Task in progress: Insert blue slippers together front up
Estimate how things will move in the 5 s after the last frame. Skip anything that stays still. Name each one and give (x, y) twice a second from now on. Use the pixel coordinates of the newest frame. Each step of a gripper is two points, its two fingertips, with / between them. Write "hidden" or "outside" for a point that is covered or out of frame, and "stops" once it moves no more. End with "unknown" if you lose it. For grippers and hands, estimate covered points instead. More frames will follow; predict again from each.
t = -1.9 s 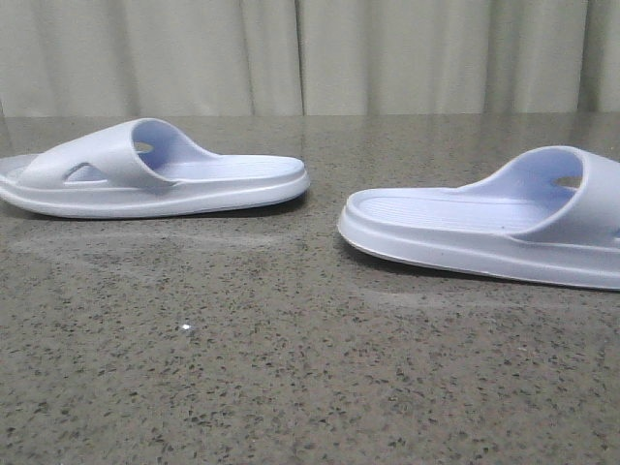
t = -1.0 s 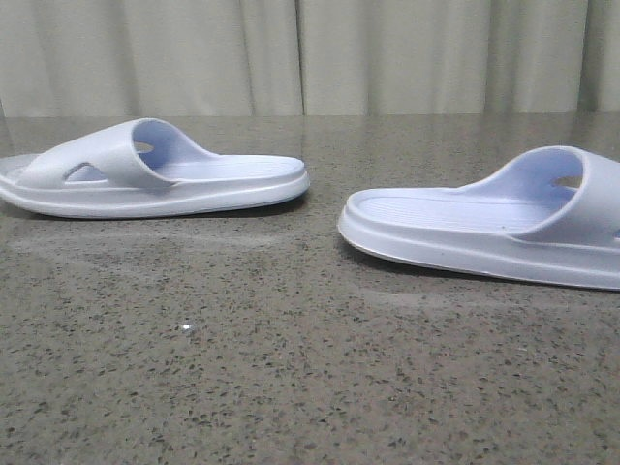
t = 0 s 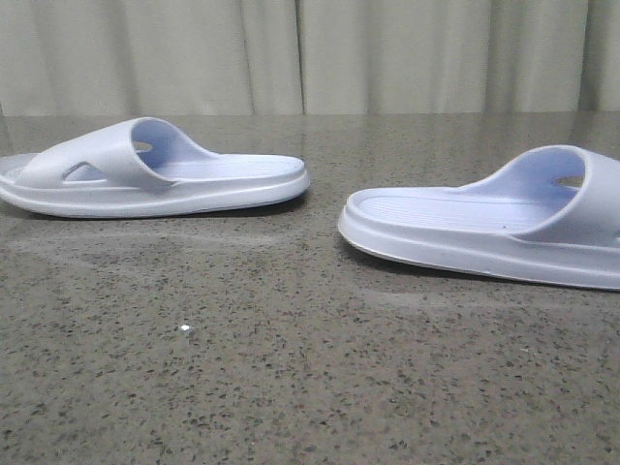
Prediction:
light blue slipper: (151, 175) (151, 175) (151, 175) (151, 175) (151, 175) (151, 175) (151, 175) (152, 175) (155, 174) (158, 136) (161, 97)
light blue slipper: (518, 227) (518, 227) (518, 227) (518, 227) (518, 227) (514, 226) (508, 225) (504, 225) (504, 225) (479, 160) (453, 93)
left gripper: outside outside outside outside outside outside outside (34, 132)/(2, 176) (44, 159)/(8, 196) (39, 113)/(7, 147) (32, 65)/(6, 96)

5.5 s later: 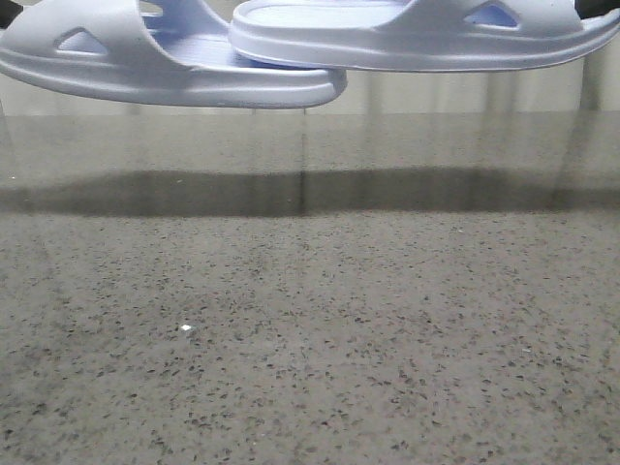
light blue slipper: (165, 57) (163, 60) (159, 93) (147, 101) (160, 92) (169, 129) (177, 166) (177, 170) stops
light blue slipper: (426, 25) (359, 42) (299, 71) (262, 85) (278, 61) (282, 94) (286, 128) (282, 128) (275, 125) (279, 127) (282, 128)
left gripper: (26, 15)/(6, 44) (23, 13)/(3, 42) (40, 17)/(15, 40) (46, 20)/(20, 42) (41, 39)/(17, 63) (60, 65)/(23, 92) (78, 90)/(30, 121) (50, 37)/(30, 53) outside outside outside
right gripper: (577, 11)/(591, 34) (503, 38)/(517, 60) (428, 67)/(444, 84) (368, 77)/(382, 96) (380, 39)/(395, 75) (414, 43)/(426, 74) (447, 47)/(457, 74) (497, 18)/(504, 32) (554, 0)/(561, 8) outside outside

